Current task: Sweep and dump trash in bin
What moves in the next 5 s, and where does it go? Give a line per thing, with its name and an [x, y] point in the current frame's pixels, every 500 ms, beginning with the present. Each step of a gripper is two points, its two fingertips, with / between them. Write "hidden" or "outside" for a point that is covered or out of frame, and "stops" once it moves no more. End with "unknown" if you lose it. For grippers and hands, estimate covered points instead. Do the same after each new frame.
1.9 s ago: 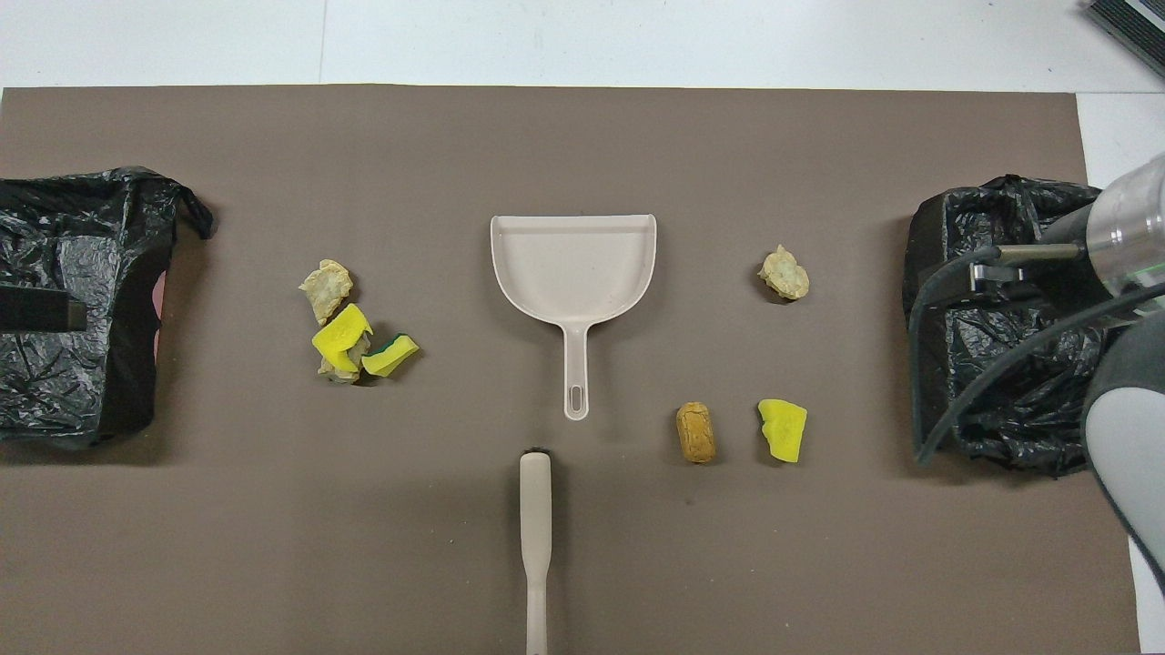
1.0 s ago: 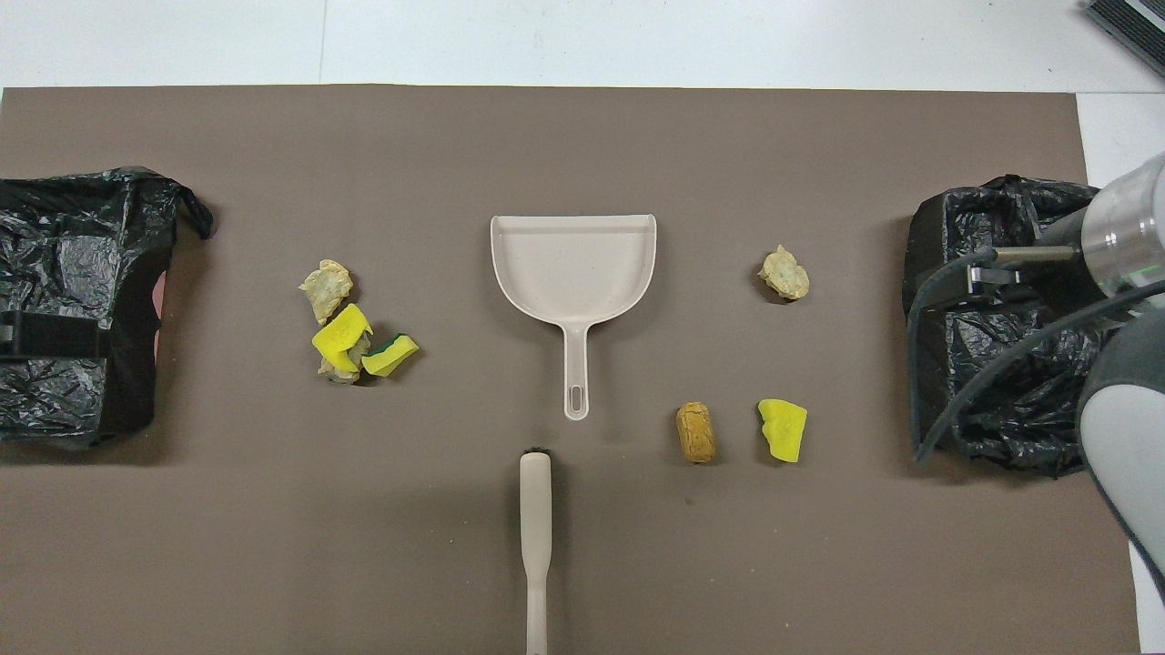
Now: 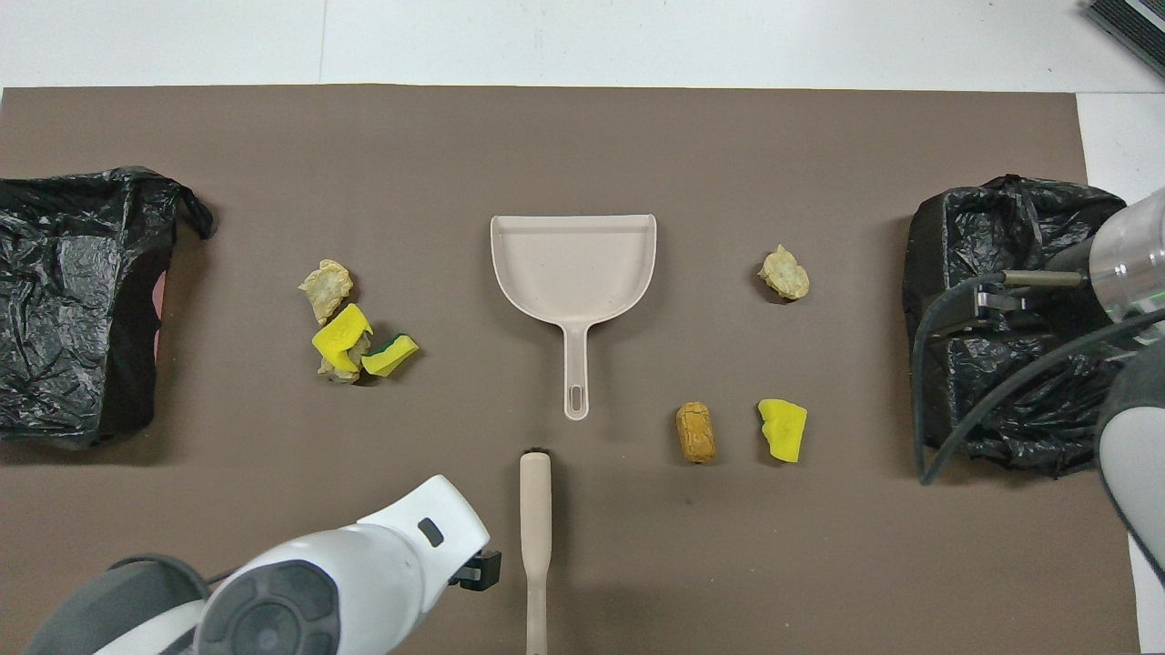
beige dustpan: [573, 295] [573, 295] [573, 295] [573, 295] [573, 295] [573, 295] [573, 295] [574, 294] [577, 292] [578, 272] [571, 283]
beige hand brush: [535, 555] [535, 555] [535, 555] [527, 558] [485, 537] [342, 508] [262, 414] [239, 375] [244, 379] [285, 403] [317, 414]
robot's left gripper: [469, 552]/[386, 544] [558, 592]/[486, 586] [562, 608]/[505, 604] [516, 596]/[496, 595] [420, 579]/[397, 579] [257, 508]/[234, 509] [238, 424]/[217, 425] [251, 419]/[230, 421] [266, 428]/[246, 433] [332, 457]/[312, 462] [342, 449]/[323, 457]
robot's right gripper: [1041, 343]/[933, 335] [1062, 334]/[956, 320] [1016, 317]/[914, 309] [865, 278]/[776, 281] [740, 301]/[663, 305] [631, 343]/[559, 344] [604, 353]/[543, 354] [594, 354]/[568, 354] [593, 346]/[571, 347] [615, 326]/[594, 336] [638, 325]/[624, 342]

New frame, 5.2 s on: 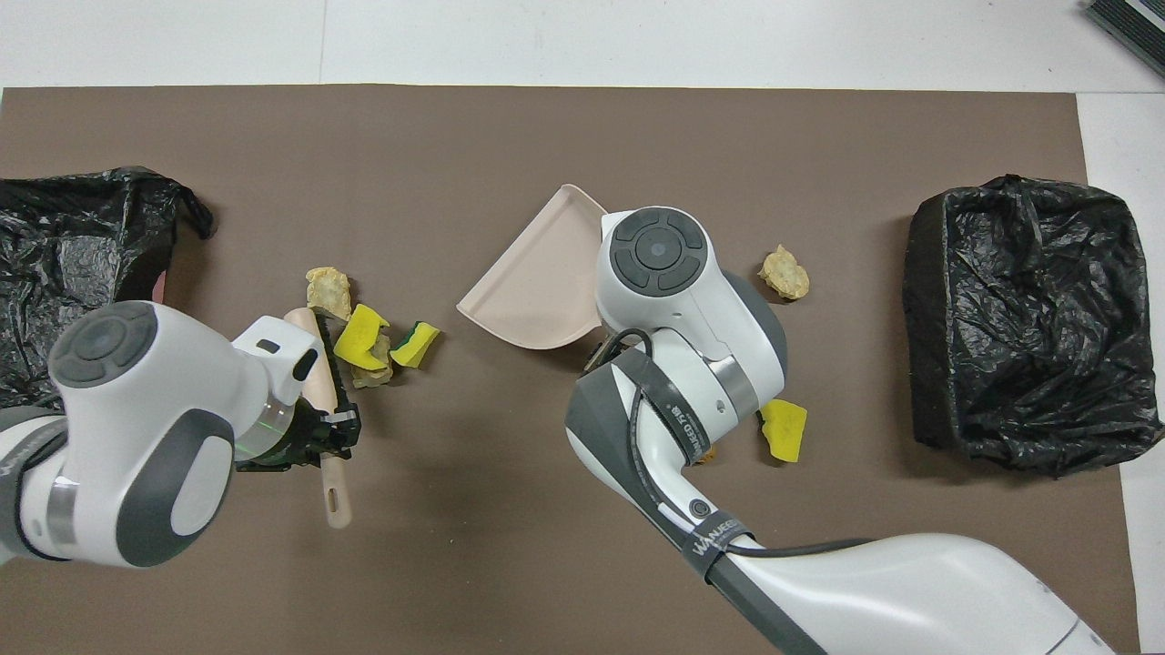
beige dustpan: [568, 295] [575, 319] [582, 322] [587, 323] [590, 326] [590, 327] stops
beige hand brush: [322, 413] [264, 395] [306, 399] [440, 413] [508, 406] [406, 383] [269, 348] [372, 368] [475, 400] [438, 372] [441, 356]
small ridged bread piece: [328, 291] [328, 291] [332, 291] [346, 293] [346, 293] [346, 293] [346, 293] [418, 286] [508, 285] [510, 292] [524, 298]
thick yellow-green sponge piece: [362, 337] [364, 337] [383, 334] [470, 322] [547, 315] [547, 317] [552, 317] [550, 321] [550, 340] [536, 362] [529, 373]
small yellow-green sponge piece: [415, 344] [415, 344] [429, 340] [499, 323] [581, 318] [582, 319] [585, 321] [581, 325] [583, 335] [589, 341] [590, 343]
tan bread chunk: [370, 362] [371, 362] [389, 360] [470, 348] [553, 335] [553, 336] [555, 339] [552, 344] [555, 359] stops
robot's left gripper: [307, 442]/[288, 451] [292, 434]/[272, 439] [390, 449]/[371, 455] [497, 442]/[479, 445] [495, 445]/[476, 449] [300, 404]/[278, 407] [310, 391]/[290, 393] [453, 418]/[435, 418] [509, 461]/[489, 458] [413, 395]/[393, 394] [452, 383]/[434, 382]
robot's right gripper: [643, 330]/[632, 349] [658, 323]/[652, 345] [662, 316]/[660, 338] [662, 318]/[660, 340] [663, 320]/[662, 342] stops

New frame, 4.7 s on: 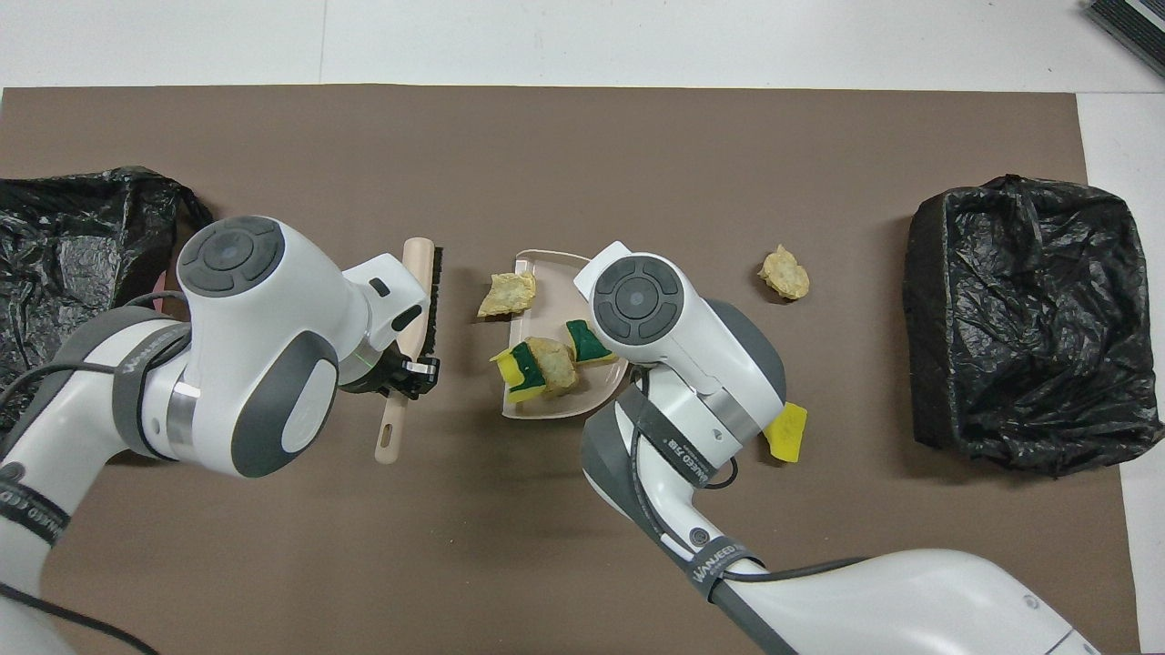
beige dustpan: [586, 335] [586, 335] [586, 335] [590, 335] [595, 331] [596, 329] [613, 321] [690, 289] [826, 251] [994, 248] [1097, 270]
beige hand brush: [410, 346] [470, 366] [513, 381] [464, 370] [452, 475] [484, 508] [514, 532] [530, 527] stops
small ridged bread piece: [508, 295] [539, 301] [563, 306] [566, 307] [570, 306] [570, 305] [585, 297] [660, 263] [794, 225] [958, 220] [1064, 241]
thick yellow-green sponge piece: [521, 371] [536, 375] [548, 379] [547, 384] [555, 380] [556, 379] [575, 372] [658, 343] [790, 312] [947, 310] [1046, 330]
small yellow-green sponge piece: [590, 342] [591, 343] [592, 344] [597, 340] [603, 337] [605, 336] [623, 326] [702, 289] [838, 254] [1003, 253] [1112, 277]
tan bread chunk: [550, 366] [565, 369] [577, 371] [581, 371] [586, 369] [587, 367] [605, 358] [686, 326] [822, 293] [983, 293] [1087, 315]
robot's left gripper: [426, 381]/[407, 380] [488, 407]/[469, 406] [510, 412]/[491, 415] [430, 427]/[408, 433] [470, 513]/[449, 518] [520, 566]/[500, 570] [540, 580]/[520, 584] [551, 567]/[532, 571] [558, 555]/[501, 568] [507, 479]/[434, 495] [385, 428]/[307, 442]
robot's right gripper: [662, 329]/[661, 351] [662, 329]/[661, 351] [666, 327]/[665, 349] [670, 325]/[670, 347] [673, 321]/[673, 343] [675, 318]/[675, 339] [692, 304]/[694, 325] [780, 261]/[783, 284] [933, 227]/[934, 252] [1143, 239]/[1142, 267] outside

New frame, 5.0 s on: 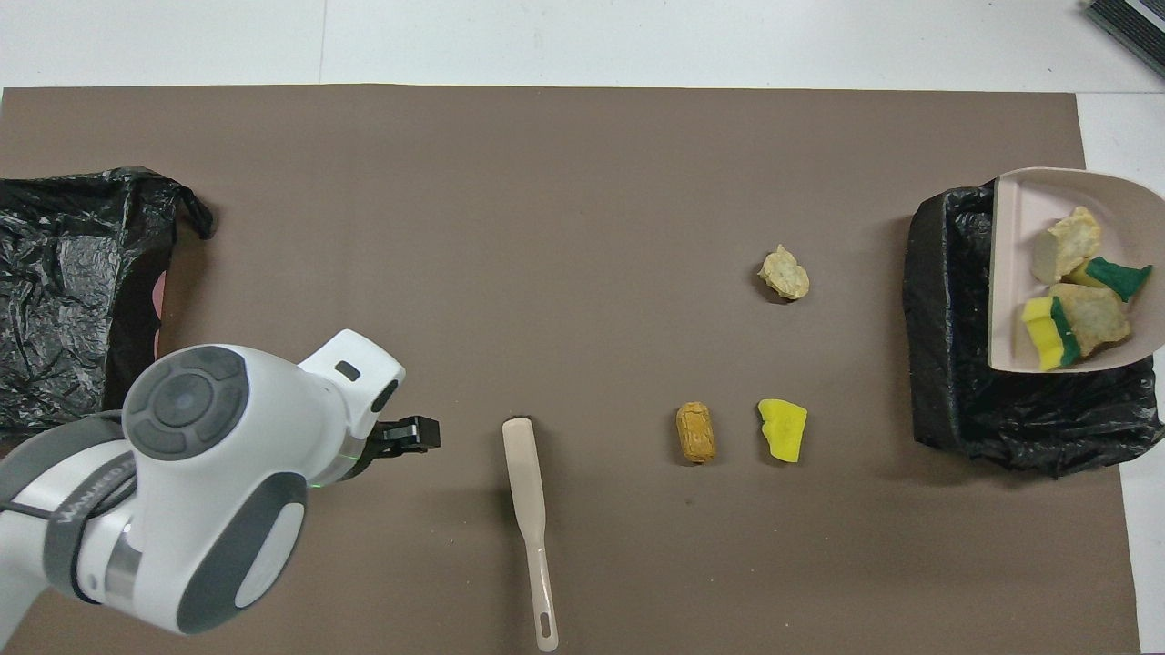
beige dustpan: [1099, 271] [1128, 278] [1125, 281] [1150, 284] [1150, 278] hidden hidden [1056, 231] [908, 172] [813, 144] [713, 142]
small ridged bread piece: [1067, 242] [1097, 249] [1036, 258] [997, 251] [997, 251] [997, 251] hidden hidden hidden hidden [997, 251]
thick yellow-green sponge piece: [1048, 331] [1059, 333] [1000, 330] [981, 329] [981, 329] [981, 329] [981, 329] [981, 329] hidden hidden [981, 329]
small yellow-green sponge piece: [1116, 278] [1137, 284] [1107, 286] [1135, 294] [1139, 289] hidden hidden hidden hidden hidden [972, 302]
tan bread chunk: [1090, 317] [1115, 322] [1033, 329] [1031, 339] [1041, 340] [1041, 340] hidden hidden hidden hidden [1041, 340]
robot's left gripper: [376, 425]/[298, 439] [246, 402]/[168, 409] [182, 373]/[98, 378] [126, 351]/[29, 355] [94, 347]/outside [86, 333]/outside stops
robot's right gripper: outside outside outside outside outside outside outside [1146, 204]/[1137, 235] [994, 190]/[975, 216] [844, 222]/[820, 238] [721, 229]/[697, 238]

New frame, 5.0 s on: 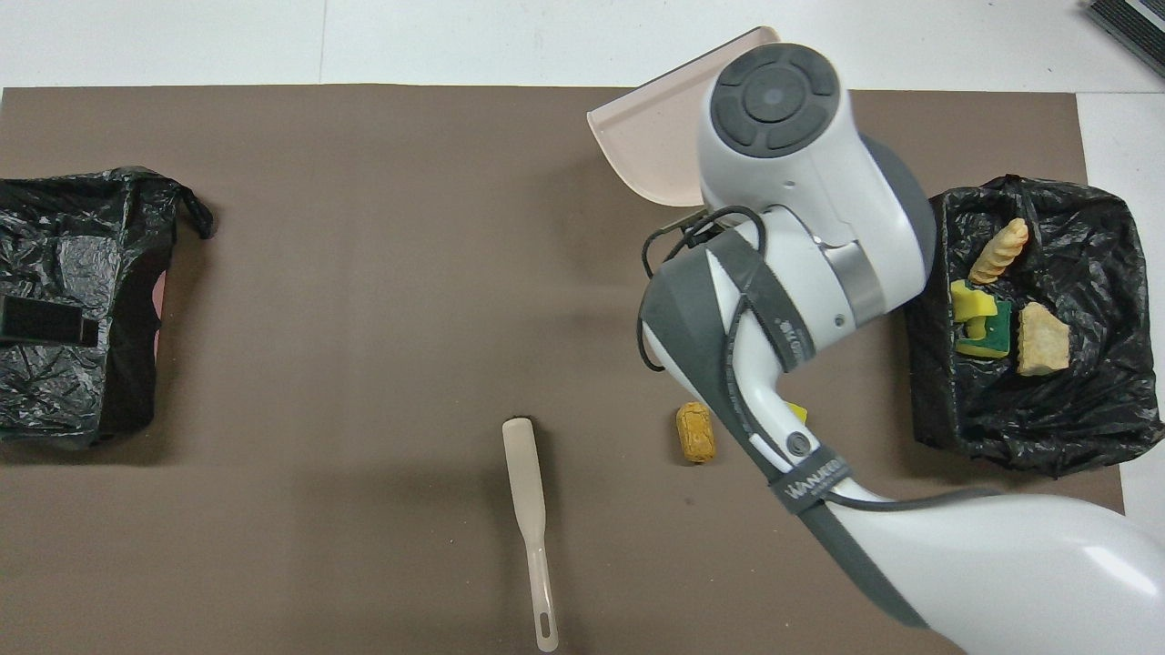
beige dustpan: [706, 142] [608, 191] [556, 225] [521, 258] [519, 273] stops
robot's left gripper: [82, 332]/outside [82, 332]/outside [82, 332]/outside [82, 332]/outside [82, 332]/outside [82, 332]/outside [82, 332]/outside [82, 332]/outside [82, 333]/outside [82, 333]/outside [115, 331]/[8, 331]
robot's right gripper: [711, 232]/[686, 240] [587, 283]/[564, 283] [539, 318]/[516, 317] [523, 335]/[501, 335] [533, 339]/[508, 340] [547, 323]/[479, 326] [573, 302]/[497, 320] [603, 334]/[521, 351] [576, 440]/[498, 460] [603, 542]/[531, 568] [575, 566]/[508, 592]

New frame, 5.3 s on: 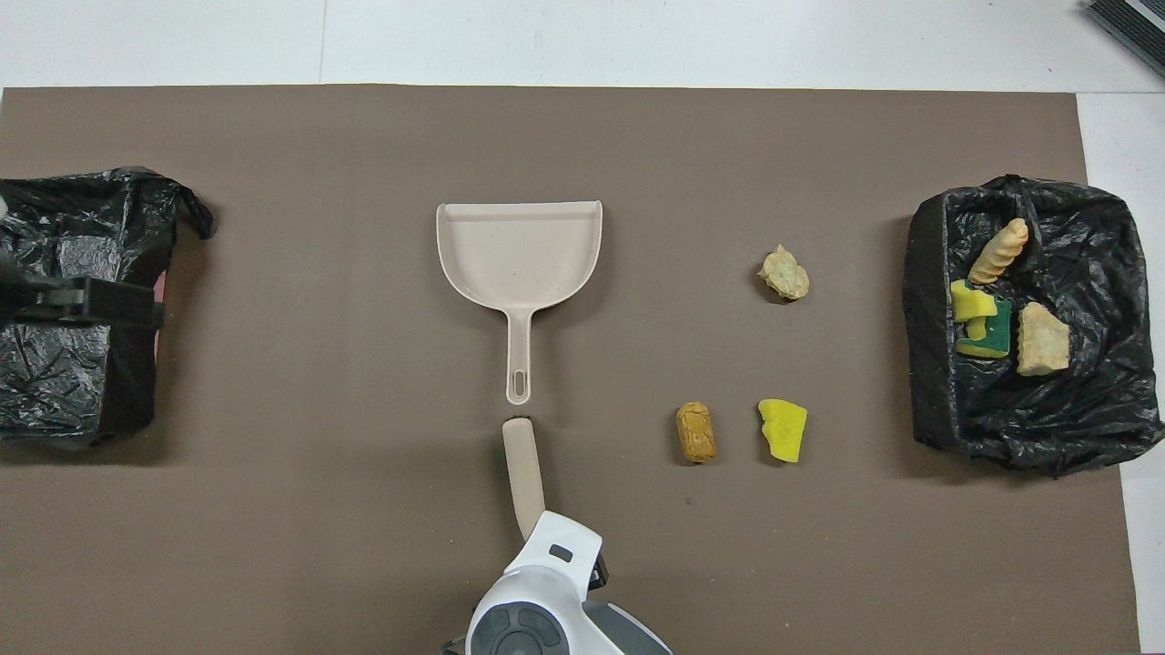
beige dustpan: [519, 282] [519, 282] [519, 282] [519, 282] [519, 282] [519, 282] [517, 262] [511, 269] [508, 341] [522, 408] [524, 415]
beige hand brush: [530, 528] [530, 528] [554, 530] [630, 526] [711, 510] [758, 504] [781, 522] [781, 515] [740, 460] [708, 445] [703, 480]
flat yellow sponge piece: [783, 429] [783, 429] [783, 429] [783, 429] [783, 429] [783, 429] [783, 429] [769, 414] [741, 382] hidden [743, 382]
robot's left gripper: [229, 276]/[133, 283] [404, 263]/[323, 273] [521, 300]/[451, 305] [549, 355]/[481, 354] [547, 356]/[480, 356] [535, 360]/[499, 360] [506, 352]/[484, 348] [424, 352]/[406, 337] [406, 398]/[398, 375] [421, 460]/[415, 437] [429, 462]/[422, 440]
robot's right gripper: [575, 571]/[510, 597] [555, 580]/[529, 590] [562, 588]/[543, 594] [650, 584]/[628, 583] [745, 561]/[723, 555] [784, 575]/[763, 564] [801, 603]/[780, 592] [771, 574]/[750, 565] [723, 503]/[702, 495] [696, 507]/[676, 498] [708, 563]/[688, 553]

